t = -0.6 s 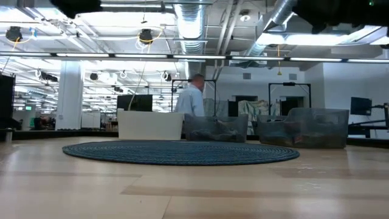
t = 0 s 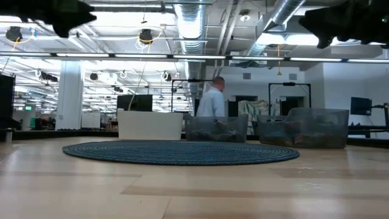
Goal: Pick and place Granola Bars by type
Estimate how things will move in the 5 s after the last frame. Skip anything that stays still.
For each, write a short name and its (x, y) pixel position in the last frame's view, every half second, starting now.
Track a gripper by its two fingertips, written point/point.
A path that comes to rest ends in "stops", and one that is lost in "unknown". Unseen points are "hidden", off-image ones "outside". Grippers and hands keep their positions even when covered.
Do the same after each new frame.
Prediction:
robot's left gripper: (96, 18)/(95, 10) (105, 32)/(102, 24) (106, 34)/(102, 27) (106, 37)/(102, 31) (106, 43)/(103, 37) (107, 49)/(103, 44) (107, 49)/(103, 45) (107, 49)/(103, 45) (107, 52)/(103, 49) (106, 55)/(102, 53) (106, 55)/(102, 53)
robot's right gripper: (304, 15)/(299, 20) (308, 20)/(302, 26) (312, 23)/(305, 28) (307, 35)/(302, 40) (302, 51)/(299, 53) (305, 50)/(300, 53) (305, 50)/(300, 53) (307, 54)/(302, 56) (311, 53)/(304, 54) stops

